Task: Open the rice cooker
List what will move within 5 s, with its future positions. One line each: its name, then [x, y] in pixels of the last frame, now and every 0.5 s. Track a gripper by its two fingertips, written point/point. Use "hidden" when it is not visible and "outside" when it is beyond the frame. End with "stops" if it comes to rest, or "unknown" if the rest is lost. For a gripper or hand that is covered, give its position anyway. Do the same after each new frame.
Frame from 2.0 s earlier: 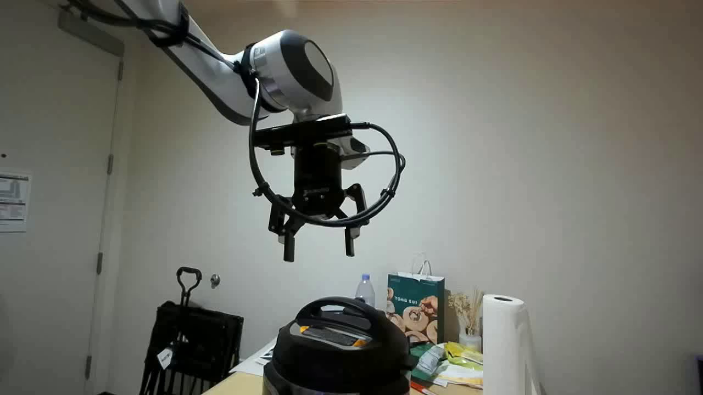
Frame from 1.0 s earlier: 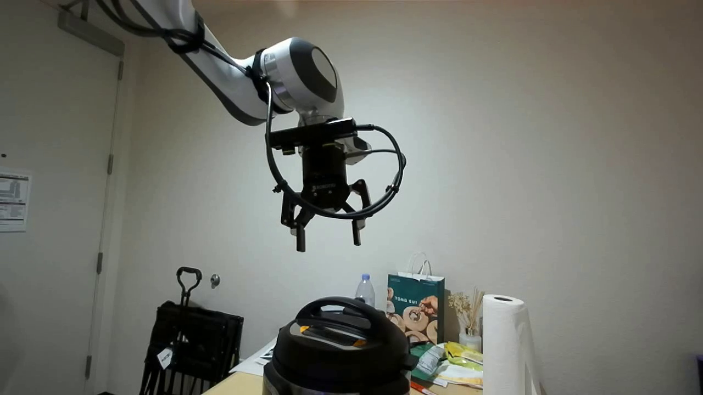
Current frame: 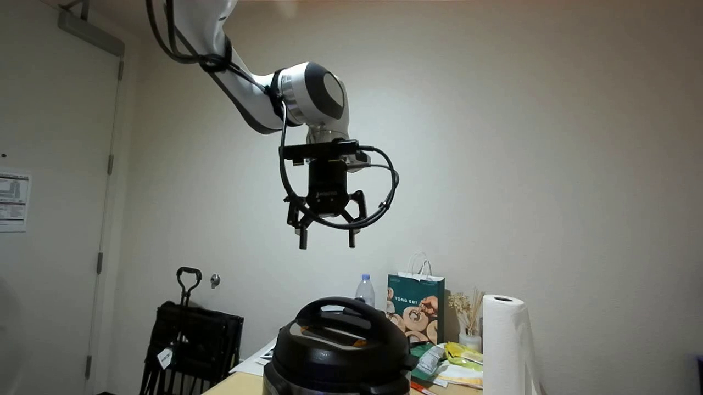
gripper: [351, 247]/[307, 249] [333, 253]/[298, 248] [322, 258]/[295, 254] [307, 267]/[291, 265] [301, 269]/[295, 269] [296, 278]/[299, 280] [309, 280]/[319, 280] [313, 291]/[329, 291] [318, 292]/[333, 292] [328, 291]/[344, 290] [330, 297]/[345, 296]

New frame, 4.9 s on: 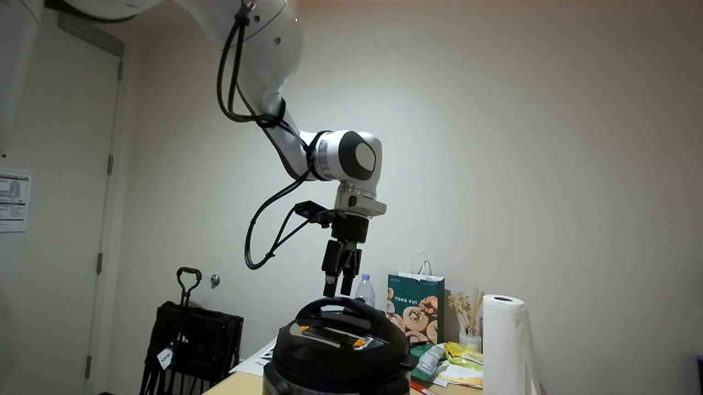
gripper: [329, 296]/[345, 295] [329, 298]/[344, 297] [323, 317]/[339, 316] [329, 314]/[339, 313] [329, 312]/[337, 312] [326, 313]/[335, 313] [312, 317]/[321, 322] [311, 308]/[317, 316] [313, 304]/[319, 314] [313, 302]/[320, 313] [312, 296]/[317, 307]

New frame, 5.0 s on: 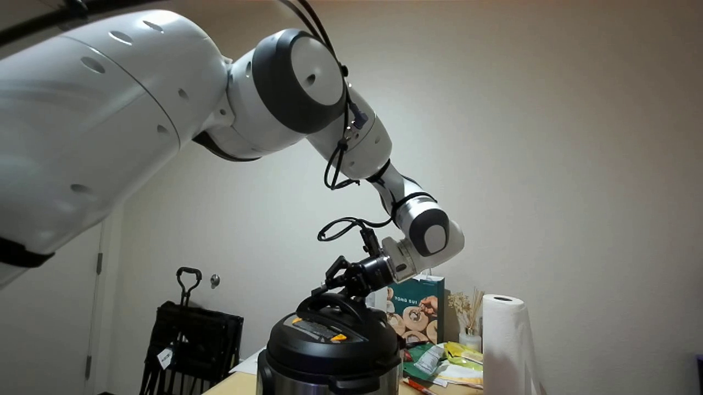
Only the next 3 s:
gripper: [312, 296]/[317, 307] [312, 292]/[317, 302] [312, 294]/[317, 303] [310, 292]/[315, 301] [311, 294]/[317, 304] [312, 286]/[318, 303] [318, 272]/[331, 303]

